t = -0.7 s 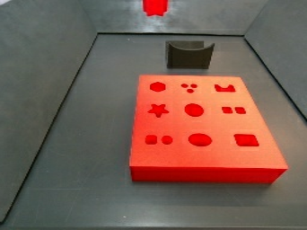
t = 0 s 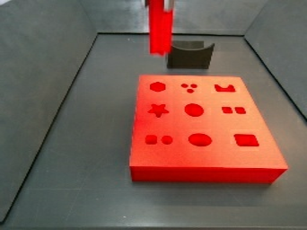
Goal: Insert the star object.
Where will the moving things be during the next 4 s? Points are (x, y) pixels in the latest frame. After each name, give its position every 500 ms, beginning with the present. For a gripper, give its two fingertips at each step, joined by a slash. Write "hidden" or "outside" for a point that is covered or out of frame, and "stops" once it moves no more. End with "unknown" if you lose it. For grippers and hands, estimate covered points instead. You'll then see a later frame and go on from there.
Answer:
red star-shaped peg: (161, 22) (166, 46) (167, 68) (162, 82) (159, 88) (159, 91) (159, 97) (159, 103) hidden
gripper: (170, 7)/(144, 5) (175, 51)/(151, 46) (173, 67)/(151, 60) (168, 82)/(148, 73) (163, 88)/(145, 79) (165, 89)/(147, 80) (164, 95)/(146, 85) (162, 108)/(146, 99) (160, 111)/(145, 102)

